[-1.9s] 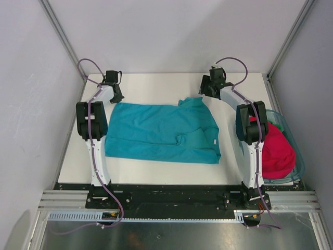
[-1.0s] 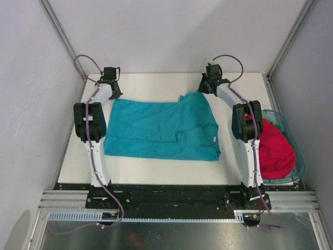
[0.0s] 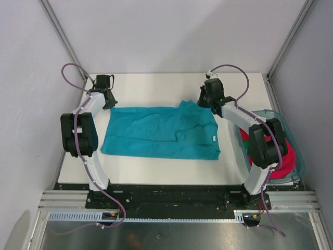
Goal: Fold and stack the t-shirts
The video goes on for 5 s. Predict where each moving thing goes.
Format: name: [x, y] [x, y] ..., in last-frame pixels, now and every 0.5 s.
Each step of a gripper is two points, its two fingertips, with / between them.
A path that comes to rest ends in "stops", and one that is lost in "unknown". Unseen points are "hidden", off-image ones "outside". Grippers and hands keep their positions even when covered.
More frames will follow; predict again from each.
robot's left gripper: [111, 107]/[111, 107] [111, 122]/[111, 122] [111, 122]/[111, 122] [110, 122]/[110, 122] [110, 121]/[110, 121] [110, 121]/[110, 121] [109, 119]/[109, 119] [107, 119]/[107, 119] [107, 124]/[107, 124] [107, 127]/[107, 127] [107, 127]/[107, 127]
robot's right gripper: [199, 102]/[200, 102] [201, 117]/[209, 118] [197, 127]/[206, 127] [201, 127]/[203, 127] [200, 128]/[203, 129] [200, 130]/[202, 130] [206, 124]/[206, 124] [205, 127]/[205, 127] [206, 128]/[206, 128] [206, 131]/[206, 131] [207, 133]/[207, 133]

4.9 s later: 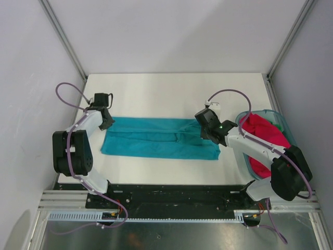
robot's left gripper: [107, 127]/[107, 127] [106, 129]/[106, 129] [104, 132]/[111, 127] [111, 128]/[118, 124] [122, 125]/[128, 123] [144, 127]/[150, 126] [154, 132]/[160, 131] [155, 131]/[161, 131] [152, 128]/[158, 128] [150, 127]/[156, 126] [147, 125]/[153, 124]
robot's right gripper: [206, 133]/[206, 133] [208, 136]/[208, 136] [202, 139]/[208, 140] [197, 132]/[203, 132] [186, 143]/[190, 142] [192, 137]/[197, 137] [199, 152]/[201, 152] [200, 148]/[207, 150] [204, 158]/[214, 163] [204, 155]/[213, 162] [204, 153]/[210, 157]

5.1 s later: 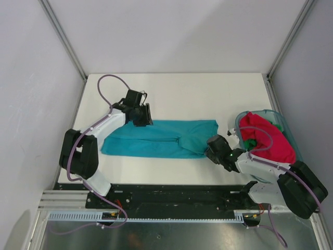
teal t-shirt: [161, 139] [161, 131] [162, 121] [162, 121] [162, 121] [162, 121] [162, 121] [162, 121] [166, 121] [170, 121] [176, 121]
robot's left gripper: [147, 125]/[152, 124] [143, 125]/[149, 124] [140, 137]/[145, 136] [144, 144]/[149, 144] [144, 154]/[149, 154] [146, 157]/[150, 157] [148, 159]/[148, 159] [149, 159]/[149, 159] [156, 161]/[156, 161] [169, 159]/[169, 159] [182, 156]/[187, 157]
robot's right gripper: [206, 152]/[210, 155] [210, 127]/[213, 128] [201, 94]/[206, 96] [203, 94]/[212, 97] [205, 95]/[213, 98] [207, 95]/[213, 98] [208, 96]/[212, 97] [207, 92]/[211, 94] [207, 91]/[209, 92] [208, 87]/[208, 88] [210, 85]/[218, 89]

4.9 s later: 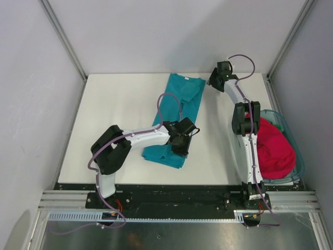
robot's left gripper: [183, 156]/[186, 157] [174, 148]/[177, 148] [170, 151]/[170, 151] [167, 157]/[167, 157] [167, 152]/[170, 152] [158, 155]/[162, 155] [159, 160]/[163, 159] [157, 160]/[163, 160] [154, 159]/[162, 158] [155, 159]/[162, 158] [161, 160]/[163, 161]
robot's right gripper: [209, 84]/[217, 88] [207, 97]/[212, 100] [187, 134]/[190, 135] [178, 154]/[181, 154] [183, 162]/[185, 162] [197, 160]/[201, 161] [197, 160]/[202, 161] [196, 165]/[201, 166] stops

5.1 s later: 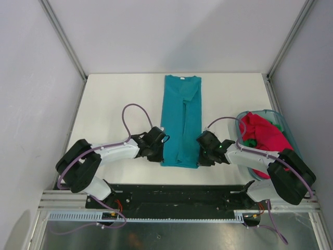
teal t-shirt: [181, 122] [181, 123] [180, 120] [180, 113] [180, 109] stops
robot's left gripper: [163, 161]/[163, 161] [163, 167]/[163, 167] [169, 148]/[169, 148] [169, 126]/[169, 126] [167, 112]/[167, 112] [167, 110]/[167, 110] [166, 109]/[167, 109] [160, 105]/[165, 104] [164, 108]/[164, 108] [168, 104]/[168, 104] [165, 103]/[165, 103]
robot's right gripper: [198, 164]/[199, 164] [199, 167]/[199, 167] [195, 150]/[195, 150] [195, 124]/[195, 124] [197, 109]/[197, 109] [196, 106]/[196, 106] [197, 107]/[198, 107] [195, 101]/[202, 103] [185, 105]/[189, 105] [186, 102]/[190, 103] [188, 102]/[192, 102]

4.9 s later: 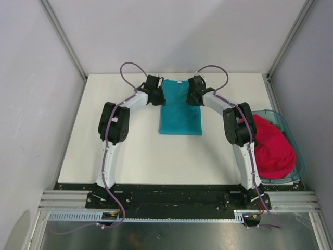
robot's left gripper: [165, 103]/[165, 103] [165, 102]/[165, 102] [162, 101]/[162, 100] [157, 125]/[160, 124] [158, 129]/[161, 128] [159, 130]/[161, 129] stops
robot's right gripper: [189, 103]/[192, 103] [181, 101]/[183, 101] [182, 105]/[182, 105] [181, 103]/[183, 103] [197, 112]/[199, 112] [200, 127]/[201, 127] [199, 131]/[201, 131] [200, 131]/[202, 132] [200, 132]/[204, 133] [199, 133]/[204, 134] [200, 133]/[200, 133]

